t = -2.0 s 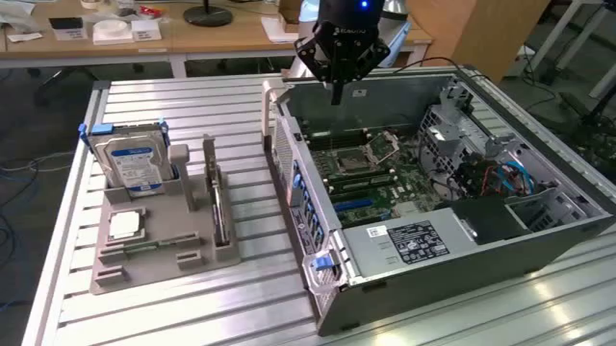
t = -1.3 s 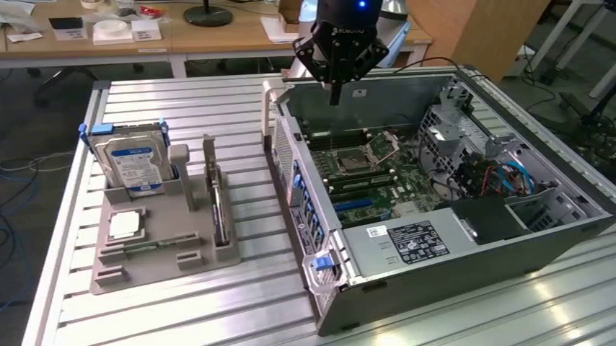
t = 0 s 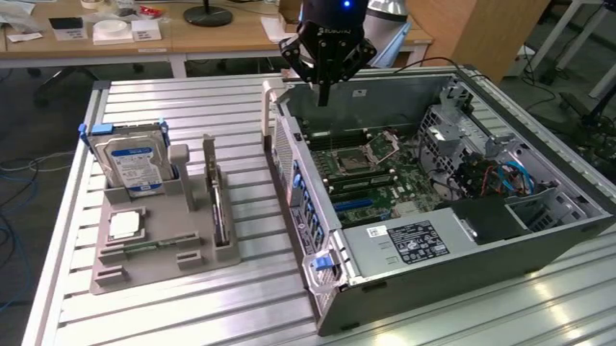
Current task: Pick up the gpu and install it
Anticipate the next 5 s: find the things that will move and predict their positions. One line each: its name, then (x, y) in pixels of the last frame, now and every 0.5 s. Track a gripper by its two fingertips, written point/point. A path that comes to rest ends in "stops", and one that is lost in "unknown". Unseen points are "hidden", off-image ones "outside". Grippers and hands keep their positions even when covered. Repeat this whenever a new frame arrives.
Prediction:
gripper: (320, 104)/(320, 104) (316, 104)/(315, 104) (311, 104)/(311, 105) (308, 105)/(307, 105) (304, 105)/(304, 105) (300, 105)/(299, 106) (295, 106)/(295, 106) (291, 106)/(291, 106) (288, 107)/(287, 107) (283, 107)/(283, 107) (279, 107)/(279, 107)

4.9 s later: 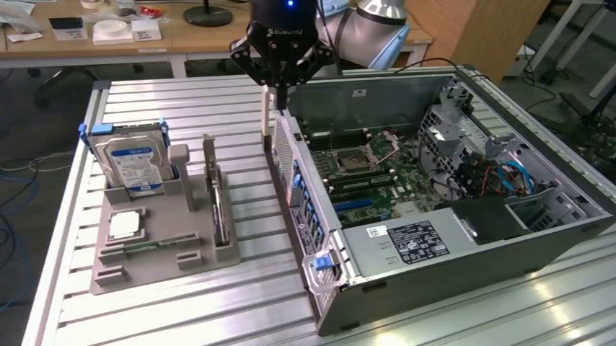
gripper: (280, 107)/(280, 107) (276, 108)/(275, 108) (272, 108)/(271, 108) (267, 109)/(267, 109) (263, 109)/(262, 109) (258, 109)/(258, 109) (254, 110)/(253, 110) (249, 110)/(249, 110) (245, 111)/(244, 111) (241, 111)/(240, 111) (237, 112)/(236, 112)

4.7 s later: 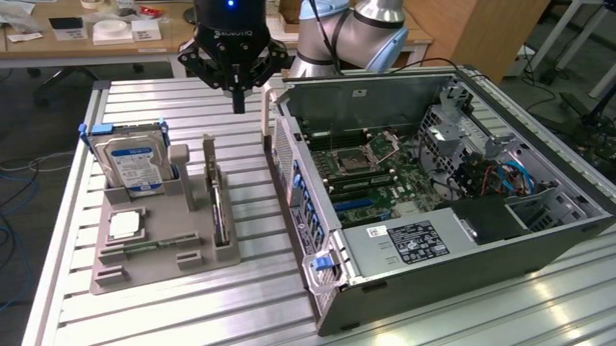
gripper: (239, 111)/(239, 111) (235, 112)/(235, 112) (230, 112)/(230, 112) (225, 113)/(225, 113) (219, 113)/(219, 113) (213, 115)/(213, 115) (204, 117)/(203, 117) (198, 119)/(197, 119) stops

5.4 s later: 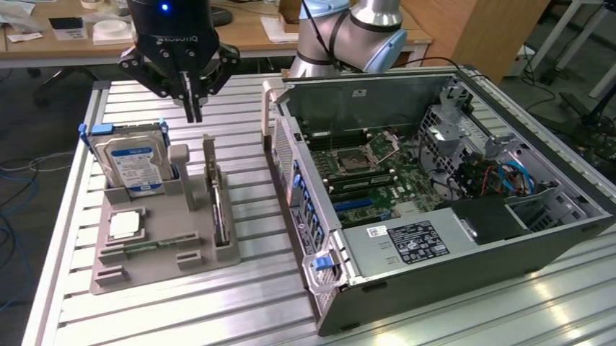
gripper: (197, 120)/(194, 120) (204, 119)/(186, 120) (212, 118)/(178, 120) (216, 116)/(173, 119) (216, 116)/(173, 120) (216, 116)/(173, 121) (216, 117)/(173, 122) (217, 120)/(173, 125) (217, 124)/(173, 129) (218, 128)/(174, 133) (219, 132)/(175, 137)

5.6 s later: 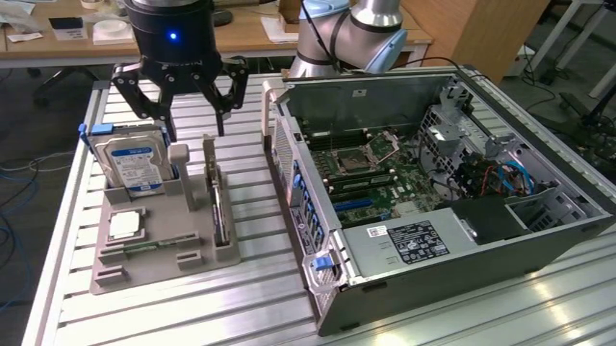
gripper: (219, 134)/(176, 139) (219, 136)/(176, 141) (220, 139)/(177, 144) (220, 141)/(177, 146) (220, 142)/(178, 148) (220, 144)/(178, 149) (220, 146)/(179, 151) (221, 147)/(179, 152) (221, 149)/(179, 154) stops

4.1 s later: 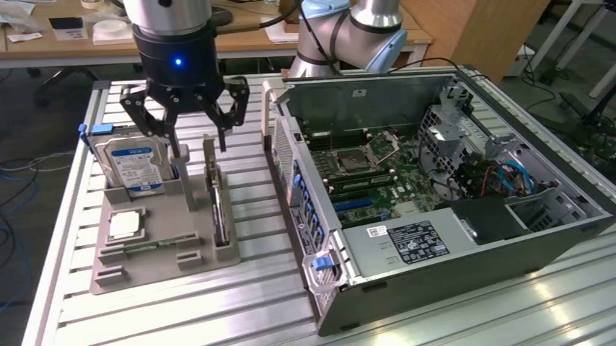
gripper: (221, 149)/(180, 155) (221, 152)/(180, 157) (221, 154)/(181, 159) (222, 155)/(182, 160) (224, 156)/(184, 162) (225, 158)/(185, 163) (226, 160)/(187, 166) (227, 164)/(188, 169) (227, 168)/(189, 173) (228, 172)/(190, 178) (228, 176)/(190, 182)

